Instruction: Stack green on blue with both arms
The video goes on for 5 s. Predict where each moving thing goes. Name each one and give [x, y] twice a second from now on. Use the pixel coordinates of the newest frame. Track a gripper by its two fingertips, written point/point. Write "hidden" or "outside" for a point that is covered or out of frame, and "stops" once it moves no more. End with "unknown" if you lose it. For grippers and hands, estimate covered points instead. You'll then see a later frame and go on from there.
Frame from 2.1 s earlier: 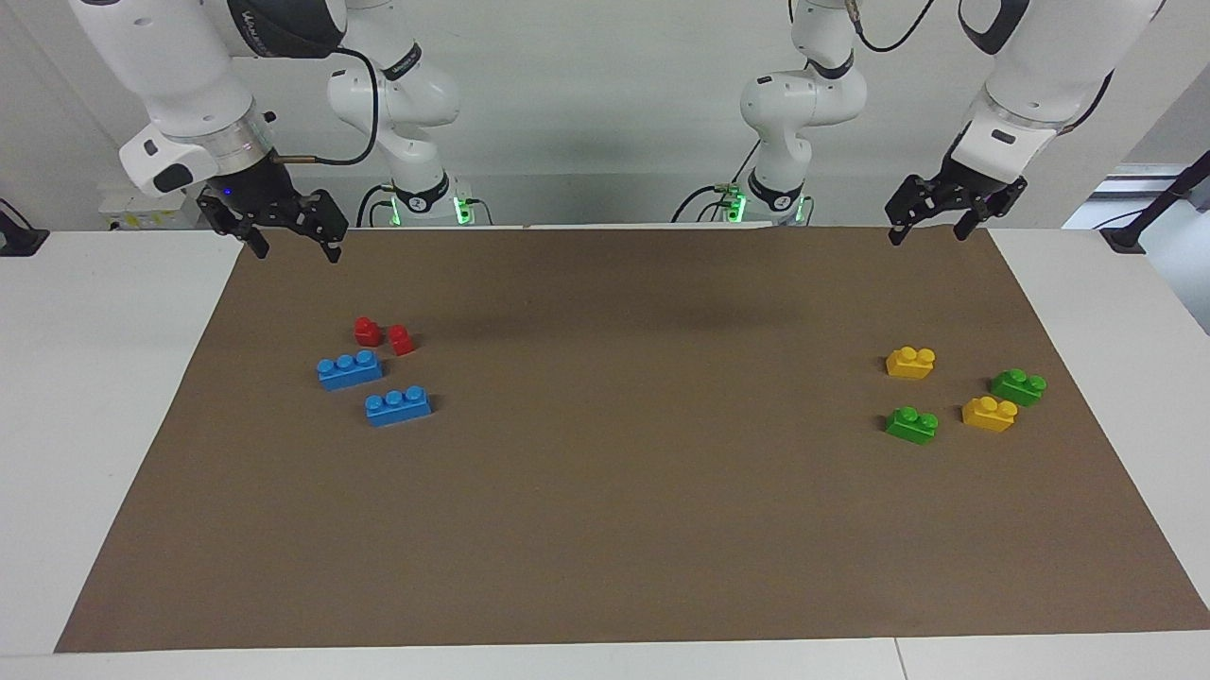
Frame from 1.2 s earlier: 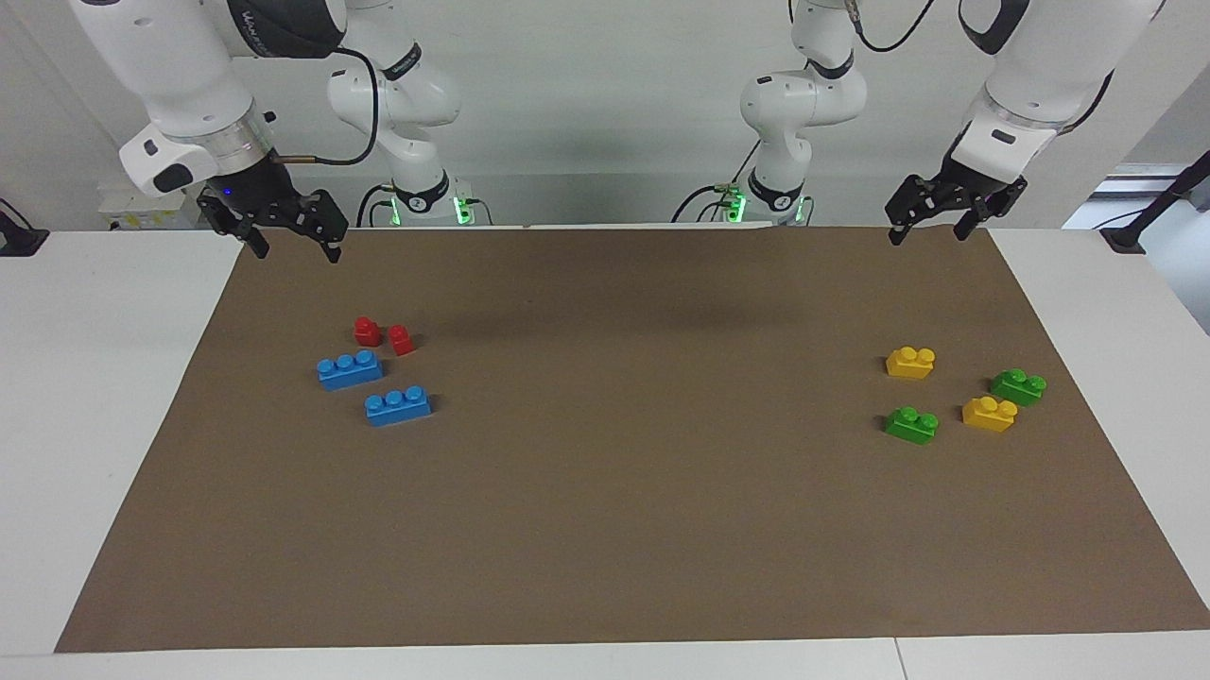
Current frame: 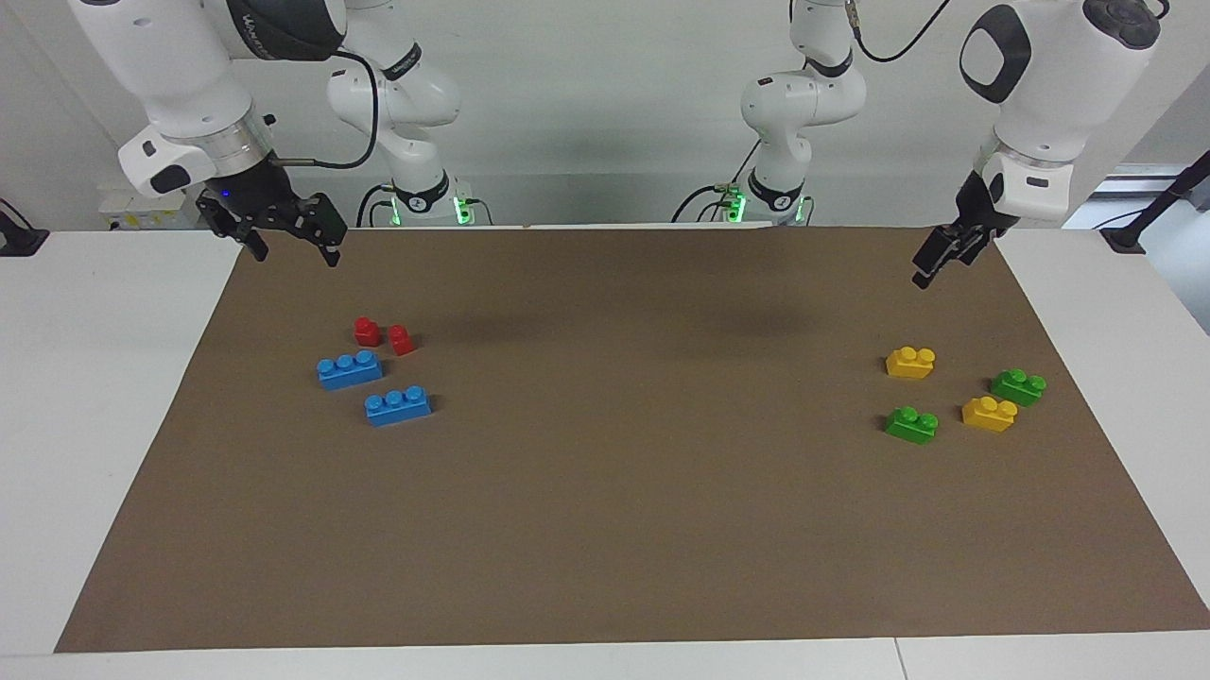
green brick: [911, 425] [911, 425] [911, 425] [911, 425] [911, 425] [911, 425] [911, 425] [911, 426] [912, 429] [913, 419] [907, 390]
robot's left gripper: [925, 283]/[966, 261] [937, 341]/[961, 309] [947, 377]/[958, 339] [944, 404]/[945, 362] [941, 435]/[937, 390] [933, 447]/[930, 402] [933, 454]/[929, 409] [930, 453]/[926, 417] [929, 445]/[928, 429] [935, 439]/[935, 422] [926, 402]/[926, 385]
robot's right gripper: [267, 256]/[333, 261] [268, 269]/[330, 280] [290, 312]/[332, 340] [307, 345]/[336, 379] [328, 362]/[343, 402] [343, 372]/[350, 415] [352, 375]/[359, 418] [351, 375]/[355, 418] [359, 372]/[363, 417] [365, 373]/[368, 417] [368, 377]/[372, 421]

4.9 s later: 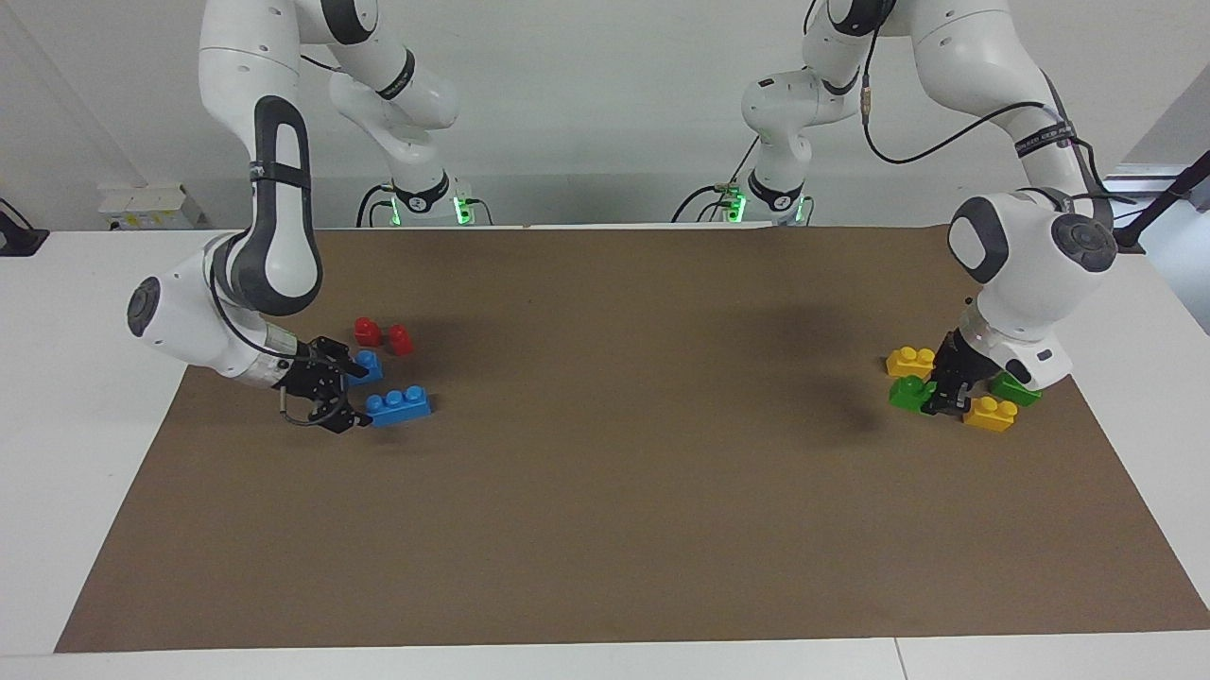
blue brick: [397, 406] [397, 406] [397, 404] [397, 402] [413, 400] [528, 394] [619, 387] [652, 389] [648, 391] [641, 395] [639, 395]
green brick: [913, 395] [891, 376] [860, 360] [843, 353] [838, 351] [836, 351] [816, 351] [780, 348] [734, 344] [700, 344] [670, 360]
robot's left gripper: [932, 410]/[932, 394] [901, 385]/[900, 368] [876, 372]/[874, 354] [858, 368]/[856, 350] [857, 367]/[855, 350] [857, 367]/[854, 350] [837, 366]/[832, 348] [803, 361]/[797, 343] [753, 357]/[749, 340] [704, 359]/[700, 344] [683, 377]/[679, 362]
robot's right gripper: [367, 377]/[370, 421] [370, 379]/[374, 422] [374, 388]/[376, 426] [381, 403]/[382, 419] [383, 408]/[383, 425] [504, 393]/[503, 411] [606, 383]/[605, 400] [630, 385]/[628, 402] [626, 390]/[626, 405] stops

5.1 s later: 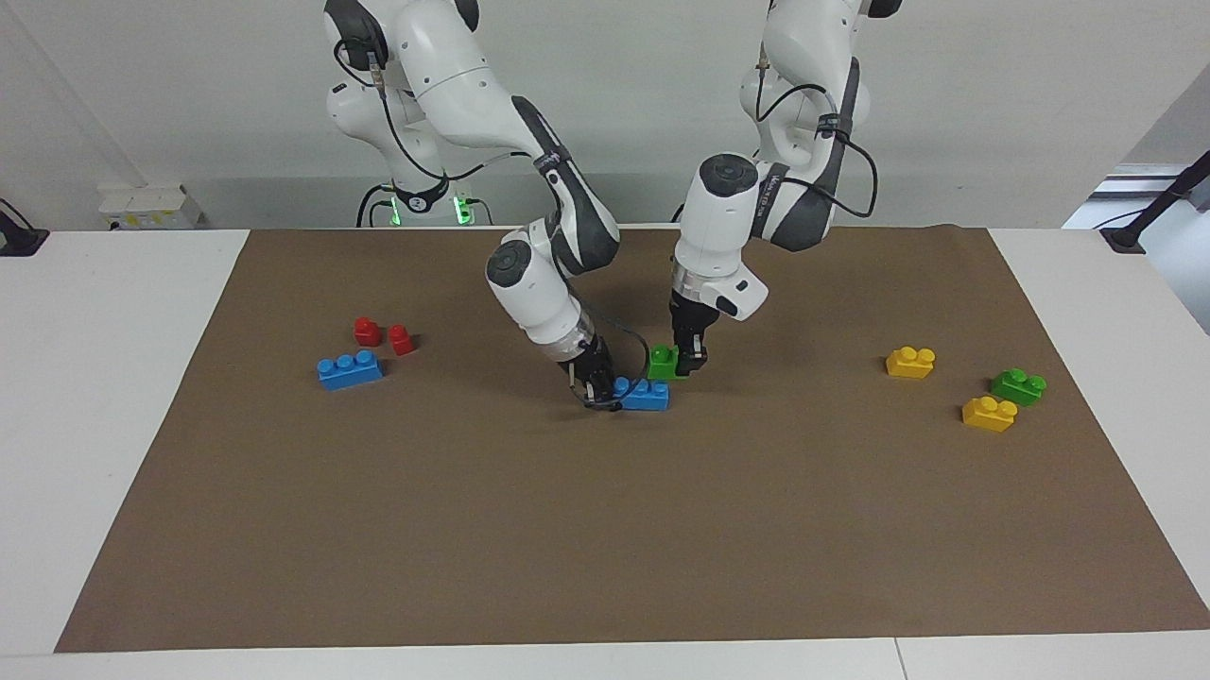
green brick: [665, 363] [655, 377] [648, 378] stops
robot's left gripper: [682, 380]/[679, 365] [673, 392]/[670, 377] [665, 389]/[662, 375] [665, 393]/[662, 378] [664, 395]/[662, 380] [682, 402]/[678, 362] [711, 397]/[702, 356] [760, 408]/[754, 365] [805, 407]/[813, 363] [856, 383]/[889, 349] [883, 347]/[936, 324]
robot's right gripper: [618, 393]/[618, 409] [617, 394]/[617, 410] [617, 394]/[617, 409] [618, 393]/[617, 409] [616, 387]/[615, 415] [602, 386]/[599, 426] [541, 392]/[540, 436] [437, 356]/[452, 398] [349, 297]/[391, 320] [295, 258]/[356, 264] [274, 259]/[337, 264]

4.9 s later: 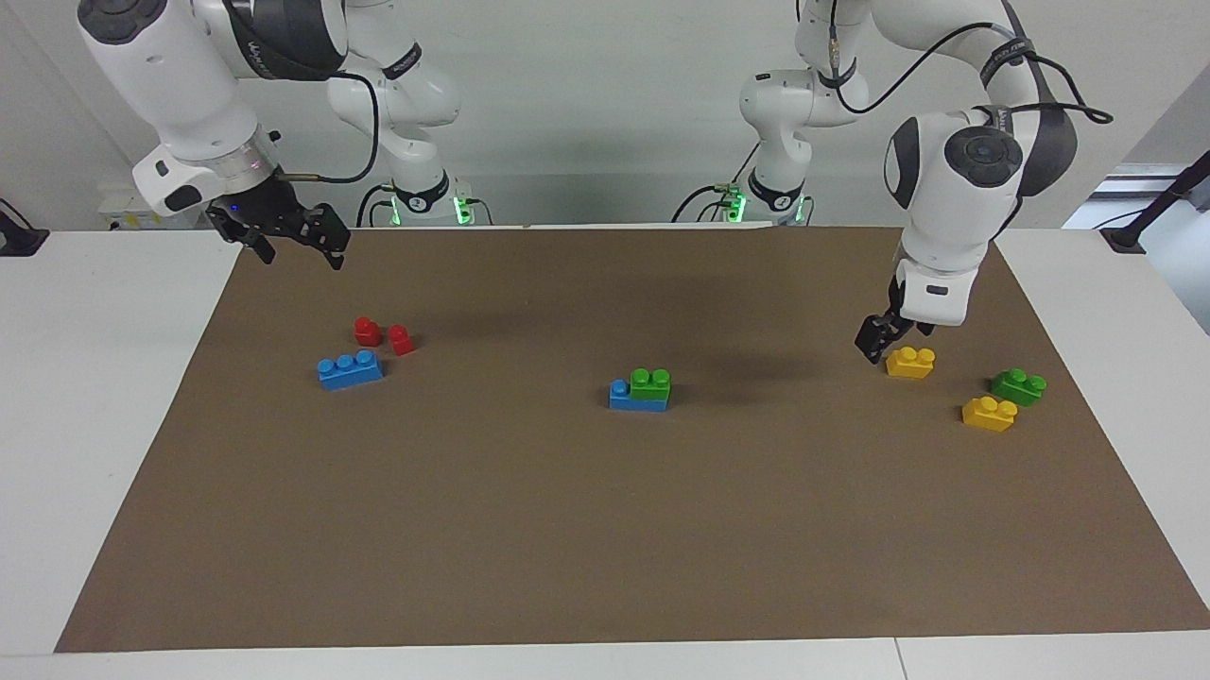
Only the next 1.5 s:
robot's left gripper: [876, 359]/[923, 332] [889, 312]/[948, 298] [884, 269]/[946, 264] [894, 256]/[954, 252]

